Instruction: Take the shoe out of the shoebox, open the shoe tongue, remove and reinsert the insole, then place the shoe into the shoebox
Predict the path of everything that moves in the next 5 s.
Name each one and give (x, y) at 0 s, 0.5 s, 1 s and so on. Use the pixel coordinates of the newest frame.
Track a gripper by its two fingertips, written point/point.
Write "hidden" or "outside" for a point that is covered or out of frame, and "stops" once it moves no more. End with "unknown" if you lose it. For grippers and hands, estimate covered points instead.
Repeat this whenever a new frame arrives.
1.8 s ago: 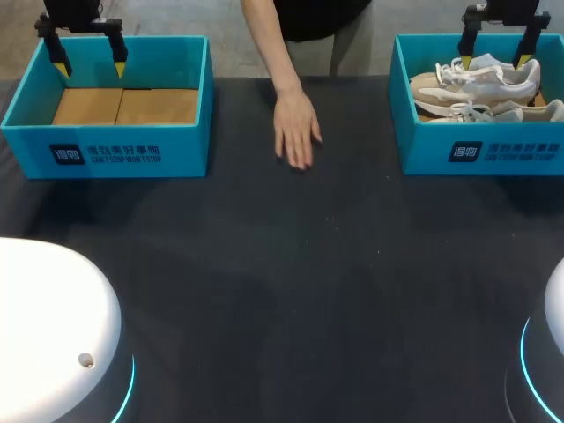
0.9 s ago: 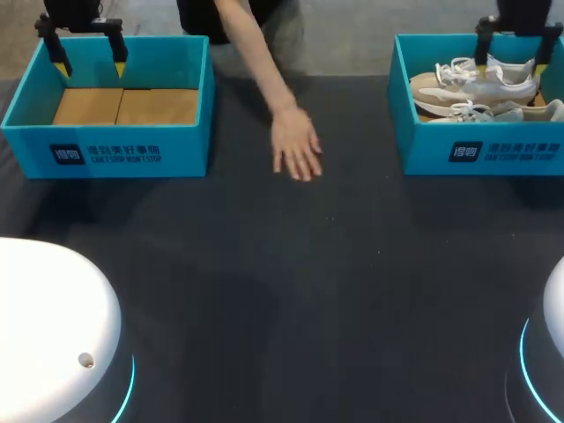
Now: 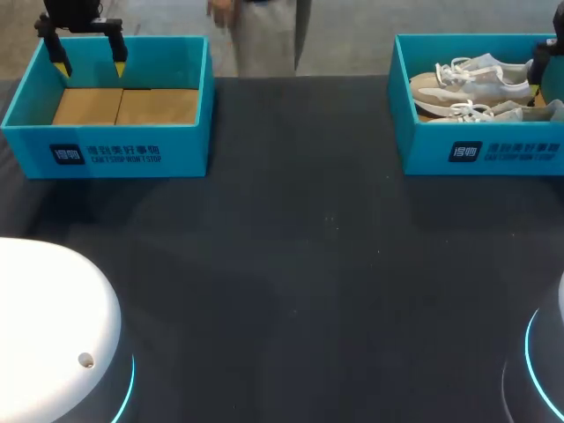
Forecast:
white sneaker: (495, 125) (495, 125) (495, 125) (495, 122) (493, 106) (494, 86) (496, 64) (493, 41) (493, 41) (483, 43) (453, 75)
robot's right gripper: (535, 93)/outside (532, 109)/outside (531, 121)/outside (543, 123)/(562, 123) (552, 124)/(558, 124) (562, 99)/outside outside outside outside outside (539, 71)/(544, 70)

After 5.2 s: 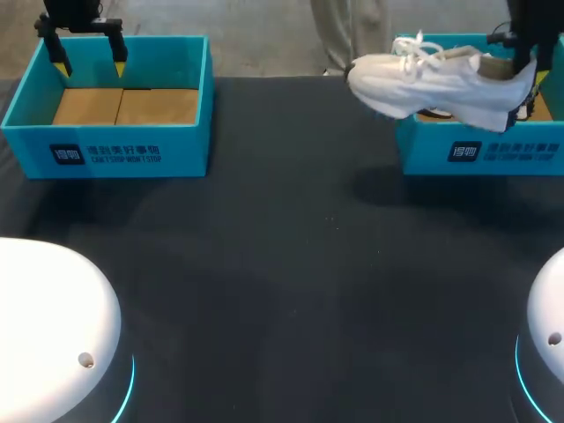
white sneaker: (441, 87) (399, 124) (364, 166) (338, 191) (325, 202) (318, 217) (312, 232) (310, 242) stops
robot's right gripper: (525, 85)/(531, 84) (488, 121)/(494, 120) (457, 160)/(463, 158) (431, 190)/(436, 189) (420, 197)/(426, 196) (406, 216)/(411, 215) (392, 232)/(397, 232) (388, 245)/(393, 244) (386, 248)/(392, 247) (364, 243)/(406, 238) (360, 212)/(411, 208)

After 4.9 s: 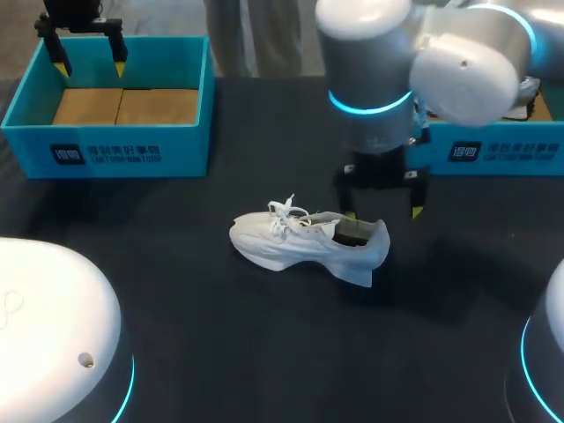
robot's right gripper: (359, 219)/(410, 214) (384, 195)/(436, 192) (387, 193)/(439, 193) (385, 192)/(431, 180) (397, 216)/(426, 187) (411, 229)/(419, 186) (410, 228)/(417, 185) (406, 222)/(410, 179) (434, 236)/(433, 194) (443, 248)/(439, 206) (440, 267)/(437, 226)

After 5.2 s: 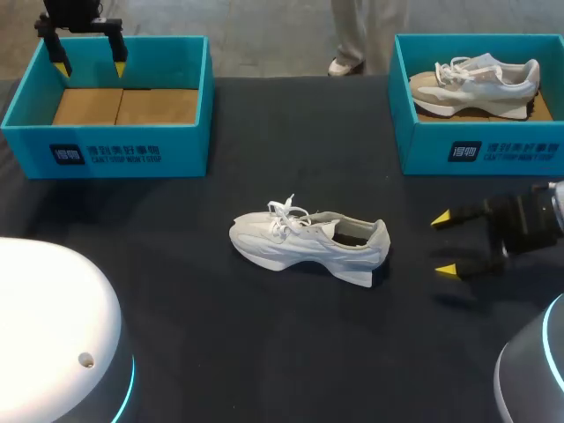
white sneaker: (309, 245) (309, 245) (309, 245) (309, 245) (309, 245) (309, 245) (309, 244) (309, 245) (308, 248) (321, 252) (322, 254)
robot's right gripper: (437, 270)/(434, 229) (435, 267)/(432, 227) (436, 266)/(433, 226) (414, 266)/(421, 228) (397, 269)/(414, 234) (378, 267)/(398, 233) (362, 267)/(381, 233) (356, 271)/(370, 237) (356, 271)/(363, 240) (382, 266)/(380, 236) (377, 268)/(375, 238)

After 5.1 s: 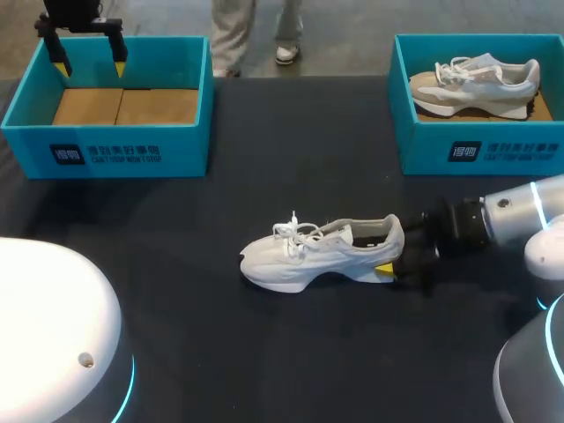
robot's left gripper: (72, 73)/(118, 73) (72, 73)/(118, 73) (72, 73)/(118, 73) (76, 72)/(122, 72) (98, 84)/(147, 83) (130, 122)/(181, 122) (158, 150)/(210, 148) (192, 172)/(243, 171) (241, 189)/(291, 193) (275, 198)/(324, 204) (297, 205)/(345, 215)

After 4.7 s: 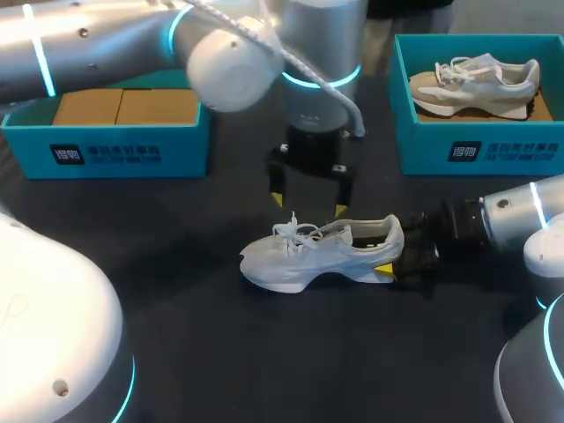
robot's left gripper: (285, 201)/(334, 209) (306, 207)/(352, 219) (317, 209)/(360, 225) (316, 219)/(358, 237) (308, 222)/(351, 238) (293, 226)/(337, 238) (291, 228)/(336, 239) (287, 223)/(334, 231) (288, 221)/(327, 227) (300, 218)/(319, 221) (309, 220)/(311, 221)

